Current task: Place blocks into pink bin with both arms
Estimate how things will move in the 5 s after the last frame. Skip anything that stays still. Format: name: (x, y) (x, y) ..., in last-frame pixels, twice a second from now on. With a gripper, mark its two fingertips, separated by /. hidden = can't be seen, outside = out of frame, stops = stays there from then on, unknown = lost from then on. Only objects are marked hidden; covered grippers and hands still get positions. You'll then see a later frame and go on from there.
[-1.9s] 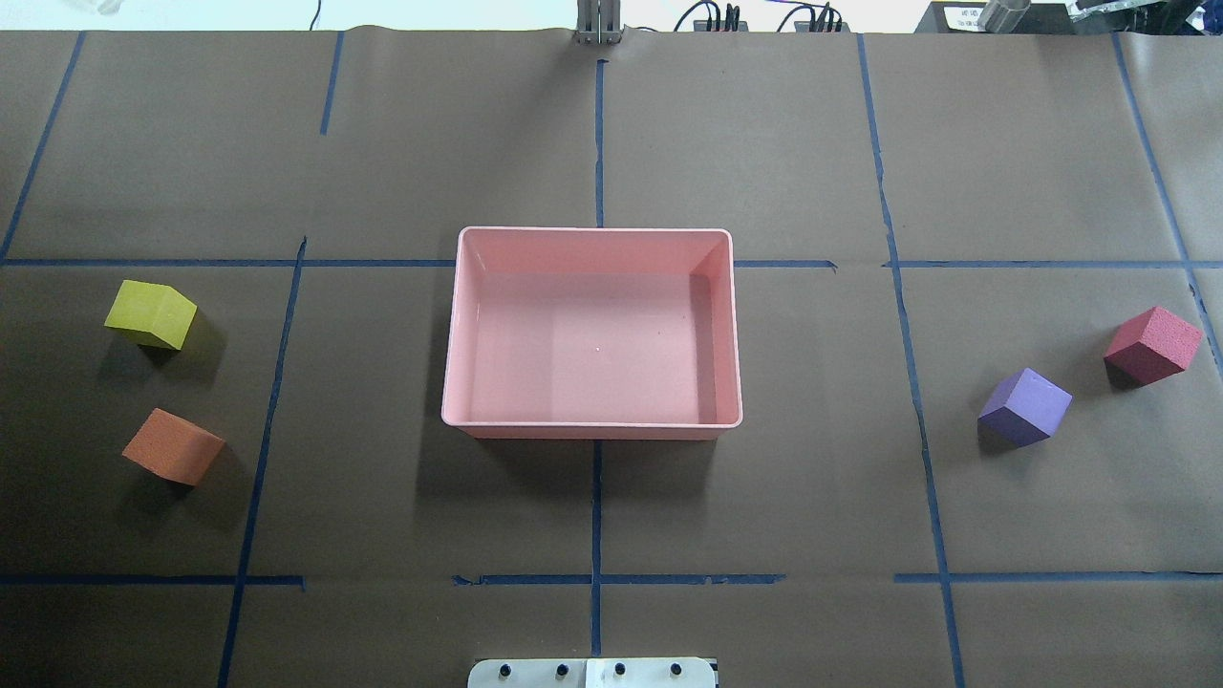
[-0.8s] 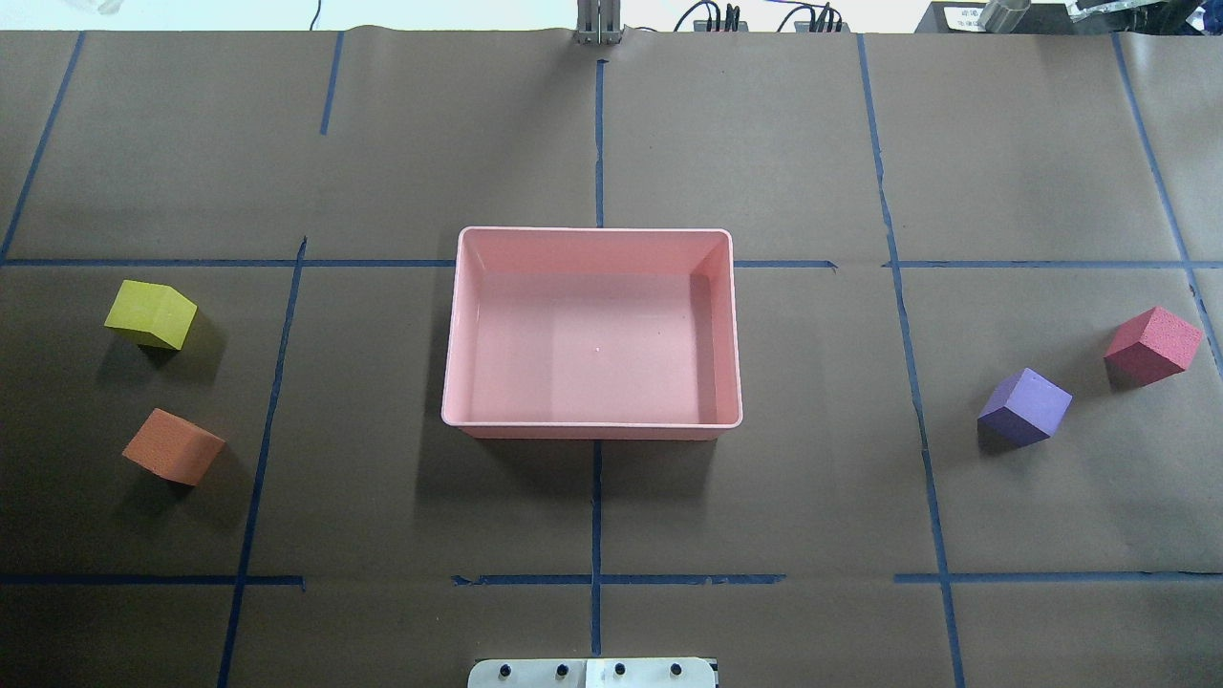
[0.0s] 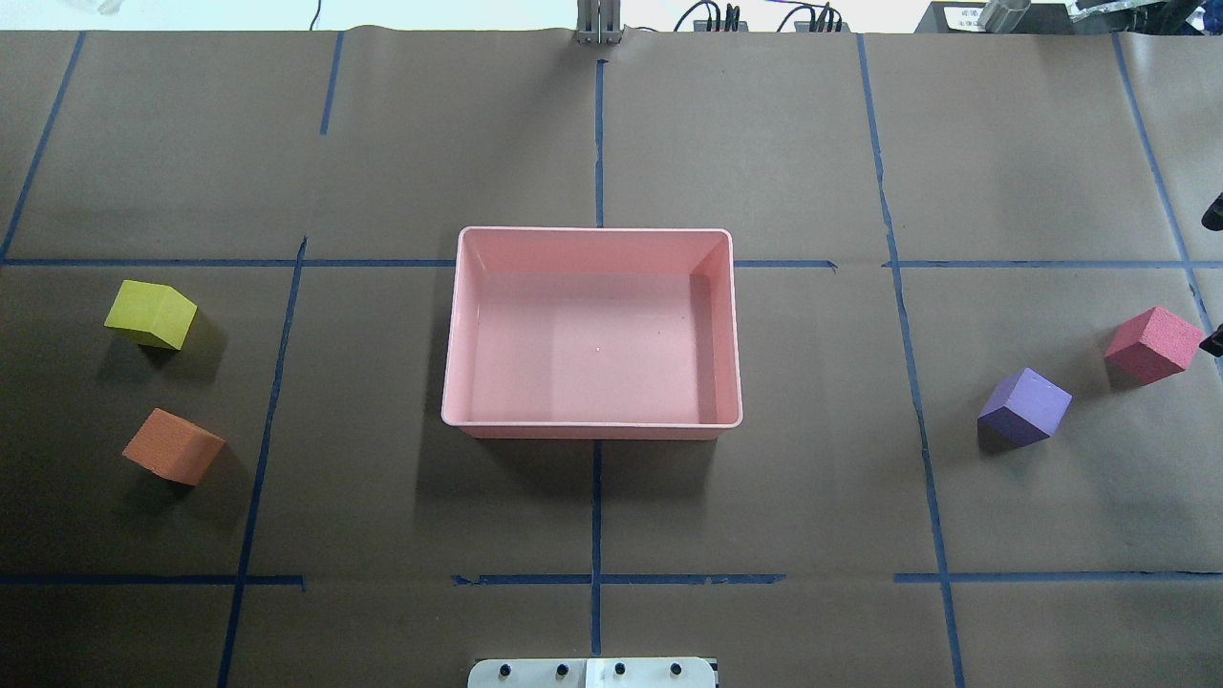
red block: (1152, 346) (1152, 346) (1151, 346) (1146, 342) (1107, 317) (1001, 297) (807, 325) (662, 367) (617, 373) (608, 365) (608, 365)
robot's left gripper: outside outside outside outside outside outside outside outside outside outside/(20, 307) (58, 304)/(123, 319)
robot's right gripper: (1201, 351)/outside (1169, 353)/(1202, 307) (1155, 371)/(1186, 325) (1147, 368)/(1169, 333) (1101, 336)/(1132, 310) (946, 307)/(994, 303) (734, 335)/(788, 344) (619, 369)/(672, 381) (615, 346)/(696, 359) (705, 304)/(786, 311) (830, 261)/(908, 259)

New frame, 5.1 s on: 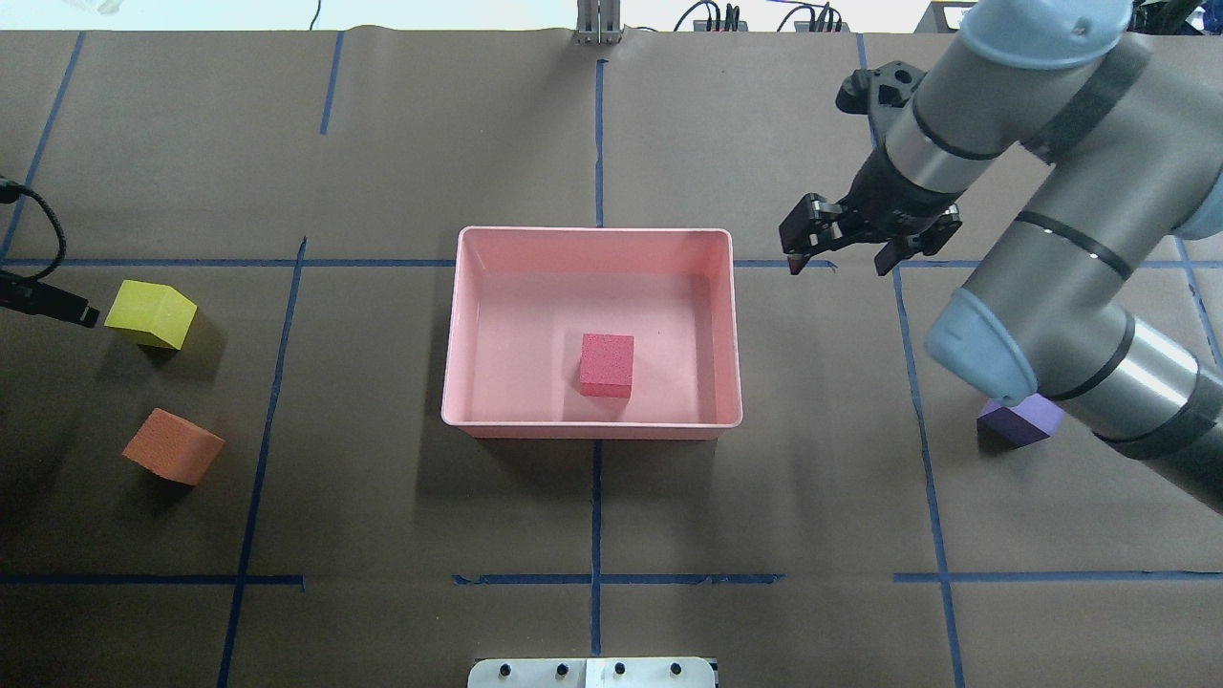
yellow block: (151, 313) (151, 313) (153, 313) (175, 298) (245, 251) (362, 255) (487, 323) (545, 344) stops
robot's left gripper: (70, 305)/(135, 320) (116, 312)/(178, 326) (129, 322)/(190, 336) (172, 304)/(210, 312) (238, 251)/(278, 252) (397, 293)/(442, 292) (475, 349)/(535, 349) (467, 356)/(546, 358) stops
robot's right gripper: (852, 258)/(930, 254) (927, 263)/(1002, 251) (938, 269)/(1012, 257) (962, 285)/(1036, 271) (1077, 312)/(1145, 286) (1148, 349)/(1211, 317) (1120, 376)/(1172, 333) (1054, 424)/(1099, 376) (1035, 454)/(1077, 405) (1022, 447)/(1064, 400) (1008, 435)/(1041, 401)

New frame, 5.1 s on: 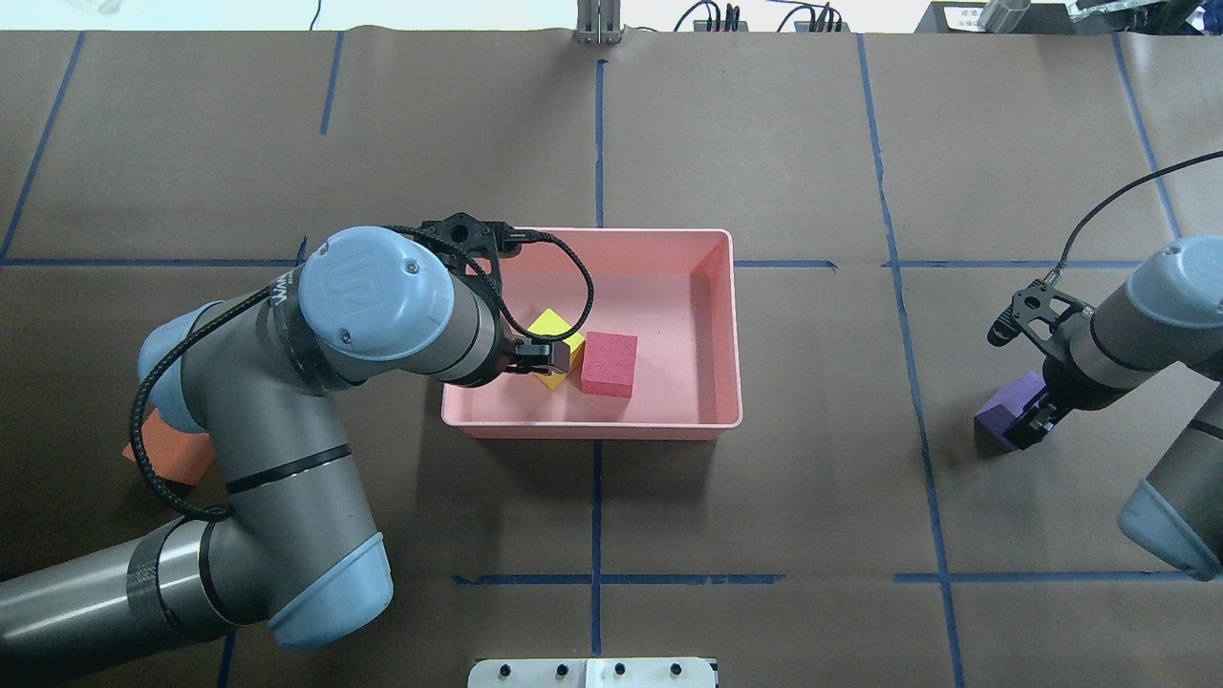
purple block: (1019, 411) (956, 386) (872, 373) (709, 327) (684, 311) (680, 302) stops
orange block: (174, 445) (174, 445) (174, 445) (174, 445) (174, 445) (174, 445) (172, 445) (182, 438) (235, 406) (287, 374) (341, 350)
robot's left gripper: (467, 361)/(546, 364) (414, 364)/(491, 380) (298, 358)/(368, 395) (195, 366)/(255, 415) (147, 391)/(201, 442) (141, 402)/(198, 444) (144, 409)/(202, 444) (156, 417)/(201, 443) (177, 437)/(211, 458) (216, 385)/(254, 400) (341, 326)/(391, 331)
robot's right gripper: (1004, 432)/(1036, 402) (923, 402)/(966, 390) (786, 368)/(836, 375) (681, 327)/(734, 342) (627, 305)/(693, 326) (624, 303)/(704, 327) (630, 306)/(709, 330) (632, 308)/(712, 330) (665, 306)/(747, 321) (756, 278)/(838, 280) (909, 270)/(987, 254)

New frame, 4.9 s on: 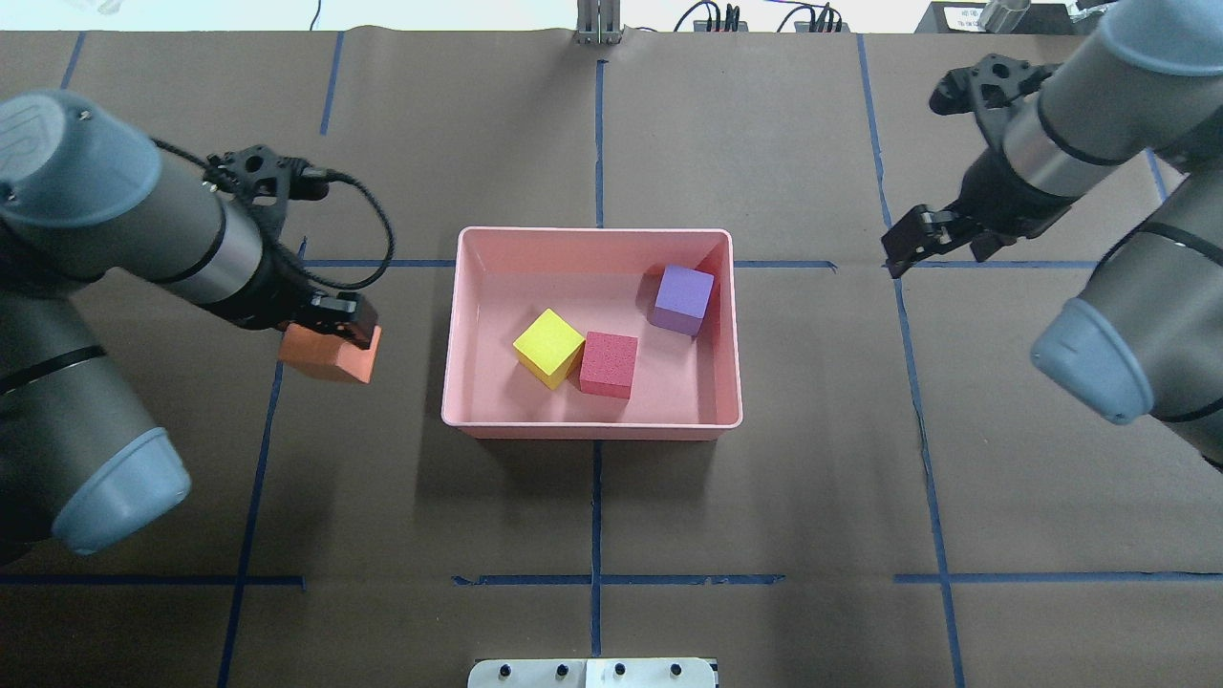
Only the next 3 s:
orange block: (331, 348) (387, 359) (443, 370) (500, 382) stops
robot's left gripper: (315, 334)/(363, 342) (438, 328)/(488, 328) (448, 325)/(528, 325) (341, 282)/(421, 298) (106, 207)/(177, 239) outside outside
robot's right gripper: (879, 271)/(958, 258) (1029, 276)/(1102, 251) (1113, 290)/(1183, 260) (1215, 311)/outside outside outside outside

